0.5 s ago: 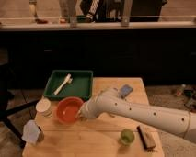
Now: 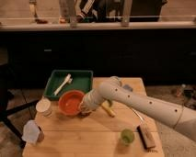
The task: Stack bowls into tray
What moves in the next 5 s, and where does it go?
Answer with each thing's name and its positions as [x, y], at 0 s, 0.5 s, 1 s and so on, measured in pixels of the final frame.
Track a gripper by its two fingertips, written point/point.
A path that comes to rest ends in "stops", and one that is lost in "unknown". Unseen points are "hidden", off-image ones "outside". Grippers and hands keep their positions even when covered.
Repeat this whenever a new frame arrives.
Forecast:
red bowl: [72, 103] [72, 102] [72, 100] [70, 94] [70, 89] [72, 85] [74, 80] [75, 80] [75, 80] [73, 78] [74, 78]
robot's right gripper: [80, 109]/[79, 108] [80, 109]/[79, 108] [80, 106]/[79, 105] [78, 99]/[77, 98] [79, 95]/[77, 94] [81, 90]/[80, 89] [82, 86]/[81, 85] [83, 85]/[82, 85] [83, 85]/[82, 85] [81, 83]/[80, 83] [81, 83]/[80, 82]

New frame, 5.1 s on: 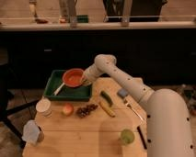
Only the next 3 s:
red bowl: [74, 78] [75, 79] [75, 81] [76, 81] [76, 82] [76, 84] [76, 84]
robot's right gripper: [81, 83]/[80, 82] [82, 84]/[81, 84] [83, 86]/[82, 85] [85, 87]/[79, 84] [89, 90]/[75, 80] stops

